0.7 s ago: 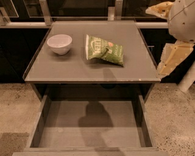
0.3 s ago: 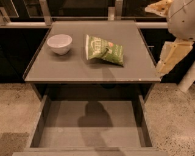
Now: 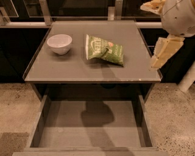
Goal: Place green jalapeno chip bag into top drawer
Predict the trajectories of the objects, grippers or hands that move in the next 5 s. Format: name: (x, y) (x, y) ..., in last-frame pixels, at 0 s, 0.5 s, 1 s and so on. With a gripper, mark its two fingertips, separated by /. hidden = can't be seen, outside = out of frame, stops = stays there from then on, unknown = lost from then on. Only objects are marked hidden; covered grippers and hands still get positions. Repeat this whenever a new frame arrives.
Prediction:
robot gripper: (141, 8)/(152, 69) (133, 10)/(141, 63) (125, 13)/(131, 61) (116, 17)/(122, 60) (113, 22)/(119, 61) (112, 28)/(118, 64) (113, 35)/(119, 67) (114, 43)/(121, 71) (115, 48)/(120, 71) (115, 51)/(118, 67) (115, 52)/(117, 62)

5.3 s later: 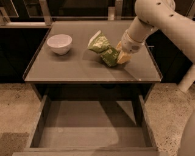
green jalapeno chip bag: (105, 49) (108, 53) (113, 61) (120, 70) (126, 79) (130, 83) (132, 94) (130, 104) (122, 110) (122, 110) (118, 113)
robot gripper: (115, 52)/(117, 62) (120, 55)/(122, 66) (127, 62)/(127, 75) (134, 73)/(133, 87) (141, 83)/(138, 98) (145, 89)/(142, 103) (144, 100)/(142, 113) (140, 109)/(138, 121) (134, 115)/(130, 126) (134, 115)/(130, 126) (134, 113)/(130, 131)

